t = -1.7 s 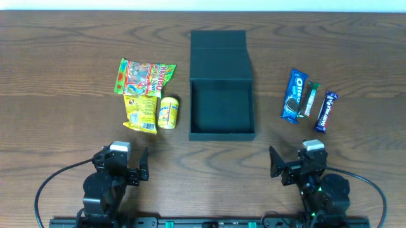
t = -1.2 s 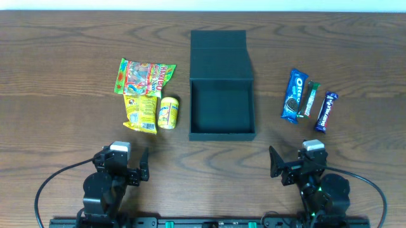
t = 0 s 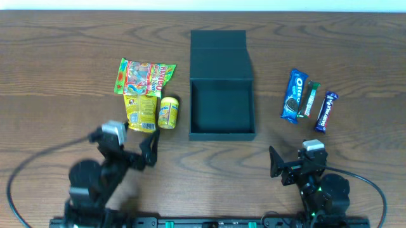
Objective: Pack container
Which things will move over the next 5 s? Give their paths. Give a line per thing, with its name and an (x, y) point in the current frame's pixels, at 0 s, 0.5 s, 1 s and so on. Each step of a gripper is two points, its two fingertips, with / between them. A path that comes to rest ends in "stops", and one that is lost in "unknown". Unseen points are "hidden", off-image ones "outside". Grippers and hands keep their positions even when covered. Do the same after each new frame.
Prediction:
Haribo gummy bag: (144, 78) (144, 78) (144, 78) (146, 78) (146, 75) (149, 64) (194, 85) (220, 107) (217, 112) stops
robot's left gripper: (128, 123)/(157, 129) (122, 63)/(154, 70) (132, 78)/(159, 86) (139, 82)/(158, 87) (147, 82)/(151, 83) (143, 68)/(144, 68) (210, 92)/(210, 92) (219, 120)/(220, 121) (210, 95)/(219, 124) (213, 113)/(214, 115) (202, 128)/(203, 128)

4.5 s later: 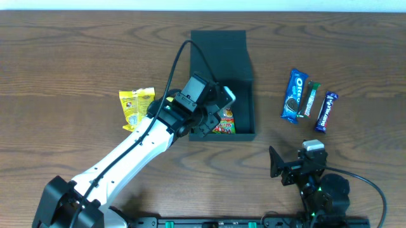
blue Oreo pack: (294, 96) (294, 96) (294, 96) (294, 96) (294, 96) (294, 96) (287, 93) (286, 76) (254, 79) (241, 104) (240, 110)
robot's left gripper: (212, 114)/(213, 115) (202, 128)/(203, 129) (202, 133)/(203, 133) (204, 133)/(204, 133) (205, 131)/(205, 131) (205, 131)/(205, 131) (205, 131)/(205, 131) (205, 131)/(205, 131) (199, 127)/(201, 127) (194, 132)/(196, 133) (192, 131)/(196, 133)
robot's right gripper: (271, 148)/(302, 142) (270, 147)/(301, 141) (267, 141)/(281, 139) (268, 109)/(292, 117) (273, 92)/(299, 101) (274, 99)/(298, 108) (278, 101)/(291, 106) (279, 88)/(289, 91) (234, 99)/(244, 98) (234, 110)/(244, 111) (233, 116)/(251, 114)

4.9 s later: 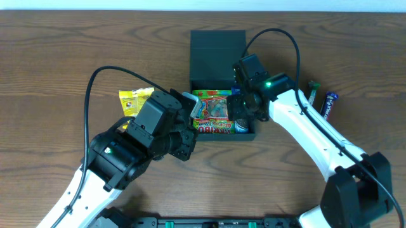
yellow snack bag: (138, 111) (138, 111) (138, 111) (138, 111) (138, 111) (138, 111) (138, 111) (138, 111) (139, 110) (136, 108) (176, 107)
robot's left gripper: (193, 132)/(197, 133) (166, 121)/(189, 129) (158, 117)/(191, 129) (158, 117)/(191, 129) (158, 117)/(191, 129) (160, 112)/(194, 123) (116, 115)/(151, 111) (117, 113)/(148, 109) (133, 120)/(146, 118) (131, 119)/(134, 118) (158, 109)/(161, 109)
robot's right gripper: (230, 112)/(251, 111) (231, 111)/(264, 108) (241, 114)/(276, 111) (258, 124)/(295, 122) (312, 108)/(346, 118) (308, 113)/(336, 122) (302, 112)/(329, 121) (297, 112)/(325, 121) (283, 111)/(308, 116) stops

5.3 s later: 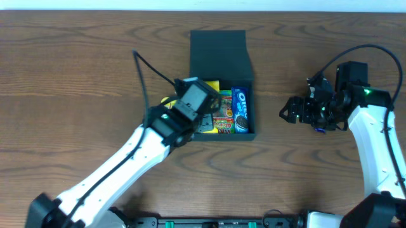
yellow snack bag: (204, 106) (210, 109) (210, 112) stops
small yellow bottle: (168, 113) (168, 113) (168, 113) (168, 113) hidden hidden (168, 113) hidden hidden hidden (230, 118)
robot's left gripper: (197, 116)/(203, 115) (208, 117)/(213, 116) (195, 116)/(213, 114) (203, 122)/(207, 122) (200, 124)/(203, 124) (156, 106)/(173, 106) (155, 113)/(177, 113) (160, 121)/(176, 122) (177, 94)/(194, 94) (223, 118)/(240, 119) (209, 115)/(232, 117)
robot's right gripper: (281, 113)/(307, 119) (281, 114)/(307, 119) (281, 114)/(307, 120) (281, 114)/(307, 120) (281, 114)/(308, 120) (282, 115)/(309, 121) (282, 115)/(309, 120) (282, 115)/(309, 120) (282, 115)/(310, 121) (291, 113)/(318, 122) (293, 112)/(320, 120)

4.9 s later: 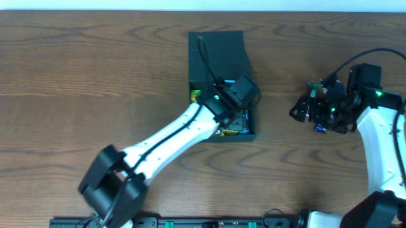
green chocolate bar: (309, 99) (309, 99) (309, 99) (309, 99) hidden hidden (269, 79) hidden (247, 111) stops
robot's left gripper: (213, 117)/(236, 119) (172, 106)/(200, 105) (172, 105)/(200, 106) (171, 105)/(200, 106) (171, 105)/(200, 105) (145, 101)/(175, 98) (121, 110)/(153, 105) (124, 110)/(156, 105) stops
robot's right gripper: (292, 112)/(319, 121) (297, 108)/(321, 118) (299, 108)/(318, 118) (292, 108)/(310, 115) (296, 112)/(305, 115) (296, 98)/(299, 99) (247, 112)/(250, 112) (237, 123)/(263, 122) (298, 103)/(320, 112) (316, 119)/(332, 129) (313, 122)/(323, 129)

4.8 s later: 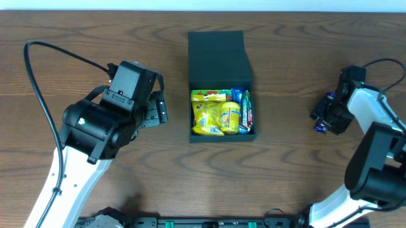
purple Dairy Milk bar: (325, 112) (324, 111) (317, 104) (272, 85) (242, 101) (244, 107) stops
robot's left gripper: (123, 109)/(157, 104) (123, 109)/(158, 104) (123, 108)/(159, 103) (122, 110)/(159, 105) (123, 110)/(159, 105) (131, 103)/(155, 100) (161, 100)/(162, 100) (170, 92)/(170, 92) (192, 71)/(192, 71) (193, 63)/(193, 63) (190, 58)/(191, 58)
robot's right gripper: (315, 118)/(327, 127) (314, 123)/(320, 127) (311, 117)/(318, 120) (250, 108)/(258, 109) (239, 116)/(246, 118) (244, 119)/(255, 120) (276, 102)/(276, 102) (260, 96)/(260, 96) (247, 67)/(247, 67) (243, 62)/(243, 62) (250, 61)/(250, 61)

